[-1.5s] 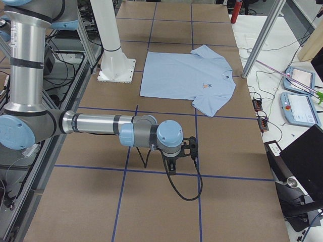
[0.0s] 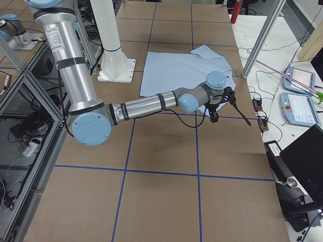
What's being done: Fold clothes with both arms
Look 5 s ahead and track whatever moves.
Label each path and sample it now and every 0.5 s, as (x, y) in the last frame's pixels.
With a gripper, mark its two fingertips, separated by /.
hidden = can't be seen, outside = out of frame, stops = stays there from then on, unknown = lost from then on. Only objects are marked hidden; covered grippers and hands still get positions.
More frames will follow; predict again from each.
robot's right gripper: (206, 107)/(211, 121) (215, 101)/(220, 113) (209, 102)/(214, 113) (209, 108)/(213, 119) (210, 111)/(213, 120) (210, 114)/(211, 118) (210, 112)/(210, 112) (210, 90)/(210, 90) (211, 77)/(211, 77) (213, 79)/(214, 81) (214, 73)/(217, 81)

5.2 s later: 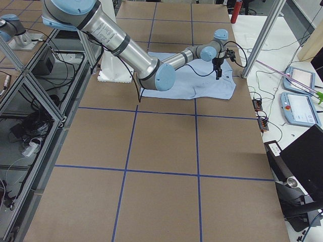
robot's left gripper: outside/(197, 4) (197, 15)/(198, 18) (205, 31)/(207, 35) (204, 40)/(206, 44) (201, 44)/(202, 49) (202, 43)/(204, 48) (203, 44)/(204, 48) (204, 46)/(204, 48) (205, 47)/(205, 47) (210, 49)/(210, 49) (208, 61)/(208, 61)
robot's right gripper: (214, 71)/(217, 80) (215, 80)/(218, 90) (207, 84)/(211, 95) (206, 84)/(209, 95) (205, 83)/(209, 94) (205, 83)/(209, 94) (205, 83)/(209, 94) (205, 83)/(209, 94) (205, 83)/(209, 94) (205, 84)/(209, 95) (204, 86)/(208, 97)

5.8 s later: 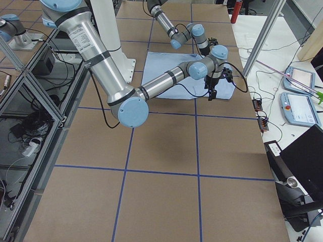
robot's left gripper: (210, 66)/(210, 66) (209, 62)/(212, 65) (198, 51)/(200, 56) (187, 35)/(187, 40) (197, 24)/(195, 28) (199, 22)/(197, 26) (188, 24)/(185, 28) (182, 21)/(180, 25) stops
robot's right gripper: (206, 89)/(210, 100) (205, 87)/(209, 98) (196, 84)/(198, 95) (178, 84)/(179, 95) (179, 86)/(177, 98) (177, 89)/(174, 100) (166, 83)/(165, 93) (158, 83)/(157, 93) (150, 85)/(148, 95) (146, 87)/(144, 96) (145, 90)/(143, 99)

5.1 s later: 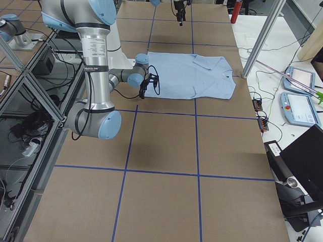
robot's left gripper: (184, 22)/(181, 27) (184, 22)/(181, 27) (184, 22)/(181, 27) (185, 22)/(182, 27) (182, 25)/(180, 30) (167, 39)/(167, 43) (154, 47)/(156, 52) (151, 49)/(152, 55) (151, 50)/(152, 55) stops
robot's right gripper: (145, 90)/(143, 99) (144, 91)/(142, 99) (143, 92)/(141, 98) (142, 95)/(142, 95) (144, 88)/(144, 88) (148, 80)/(148, 80) (149, 77)/(149, 77) stops

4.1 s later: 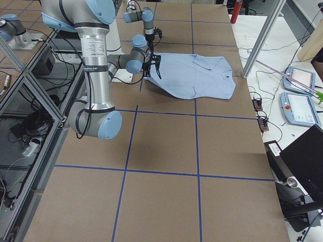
light blue T-shirt: (189, 75) (189, 75) (189, 75) (189, 75) (189, 74) (185, 74) (180, 73) (177, 73) (176, 73) (179, 74) (183, 75)
robot's left gripper: (151, 50)/(152, 55) (150, 51)/(151, 55) (150, 52)/(150, 55) (149, 53)/(150, 55) (148, 54)/(148, 54) (147, 48)/(147, 48) (143, 44)/(143, 44) (134, 40)/(134, 40) (138, 41)/(138, 41) (153, 40)/(153, 40) (167, 42)/(167, 42)
robot's right gripper: (149, 76)/(149, 77) (149, 76)/(149, 76) (150, 76)/(150, 76) (150, 76)/(150, 76) (150, 76)/(150, 76) (147, 76)/(147, 76) (135, 74)/(135, 74) (129, 73)/(129, 73) (141, 76)/(141, 76) (160, 79)/(160, 79) (176, 78)/(176, 78)

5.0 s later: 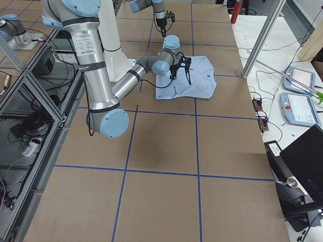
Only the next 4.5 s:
light blue T-shirt: (183, 75) (186, 75) (188, 75) (190, 75) stops
robot's left gripper: (166, 42)/(166, 42) (180, 42)/(180, 42) (191, 43)/(191, 43) (197, 46)/(197, 46) (199, 48)/(199, 48) (201, 50)/(201, 50) (201, 51)/(201, 51) (200, 47)/(202, 52) (197, 45)/(199, 51) (193, 44)/(195, 48)
robot's right gripper: (175, 78)/(175, 78) (185, 80)/(185, 80) (196, 83)/(196, 83) (202, 88)/(202, 88) (206, 87)/(206, 88) (209, 87)/(209, 88) (210, 88)/(210, 89) (209, 86)/(207, 93) (199, 89)/(196, 99) (188, 92)/(185, 102)

